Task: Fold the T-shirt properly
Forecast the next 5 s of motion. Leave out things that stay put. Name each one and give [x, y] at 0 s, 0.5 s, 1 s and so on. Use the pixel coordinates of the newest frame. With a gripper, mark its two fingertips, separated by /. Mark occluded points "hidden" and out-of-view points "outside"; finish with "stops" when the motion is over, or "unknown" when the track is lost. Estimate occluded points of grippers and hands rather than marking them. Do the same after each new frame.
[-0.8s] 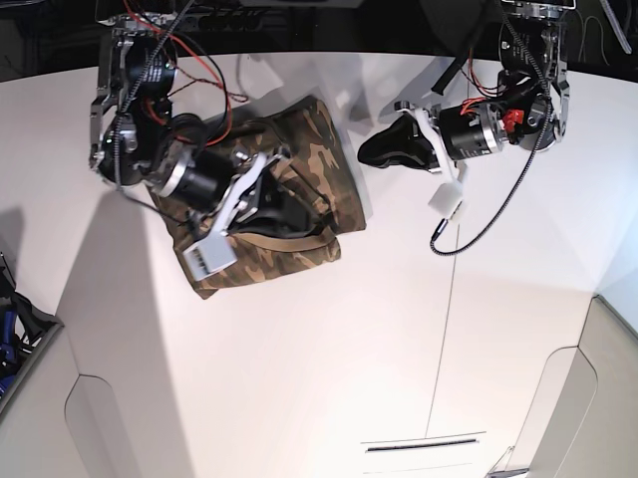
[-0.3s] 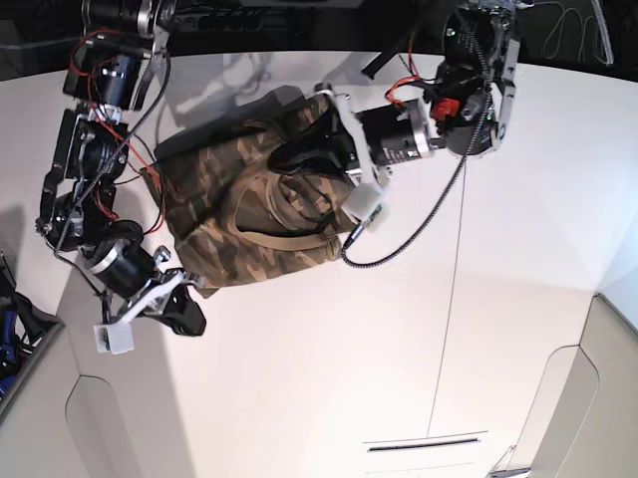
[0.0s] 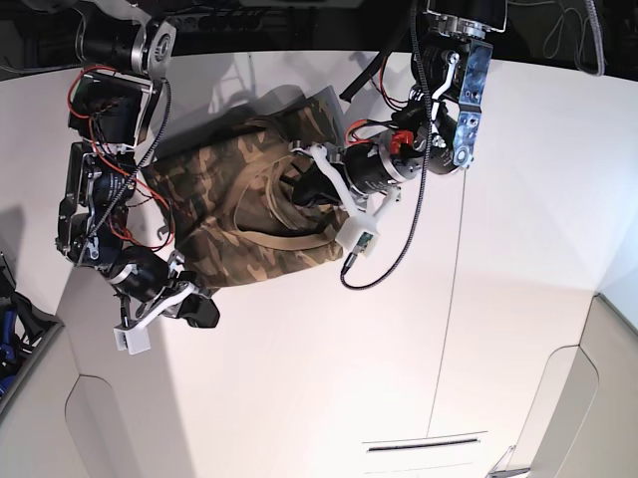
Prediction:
camouflage T-shirt: [258, 193] [258, 192] [258, 192] [258, 192] [259, 190] [267, 191] [271, 190] [276, 190] [282, 198] [292, 209] [313, 208]
robot's left gripper: [291, 202]/[289, 201] [296, 218]/[272, 207] [274, 205]/[250, 192] [267, 201]/[265, 200] [291, 212]/[290, 211] [333, 201]/[332, 200] [344, 207]/[337, 202] [306, 143]/[299, 136] [288, 109]/[282, 103] [359, 173]/[352, 169] [376, 234]/[369, 231]
robot's right gripper: [213, 323]/[212, 323] [217, 289]/[216, 289] [217, 290]/[216, 290] [217, 290]/[216, 290] [217, 281]/[217, 281] [220, 284]/[219, 284] [218, 330]/[205, 328] [242, 323]/[242, 323] [270, 306]/[270, 306] [223, 289]/[223, 289] [240, 229]/[239, 229]

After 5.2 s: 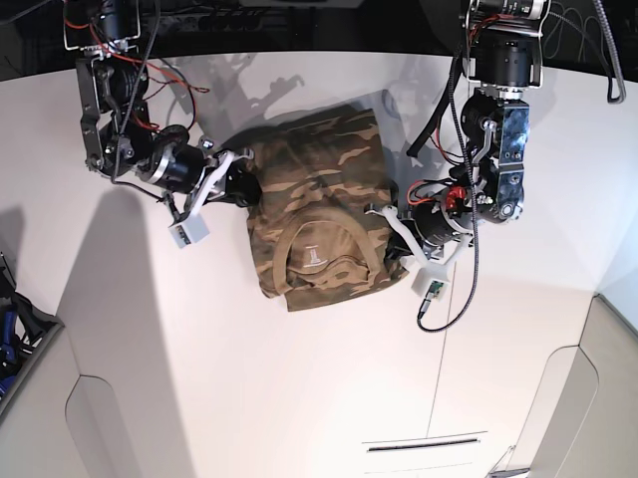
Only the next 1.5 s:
robot's left gripper: [380, 250]/[373, 248] [410, 280]/[403, 277] [454, 172]/[452, 171] [466, 2]/[465, 1]
robot's right gripper: [259, 200]/[259, 200] [258, 200]/[258, 200] [197, 156]/[197, 156] [179, 1]/[178, 1]

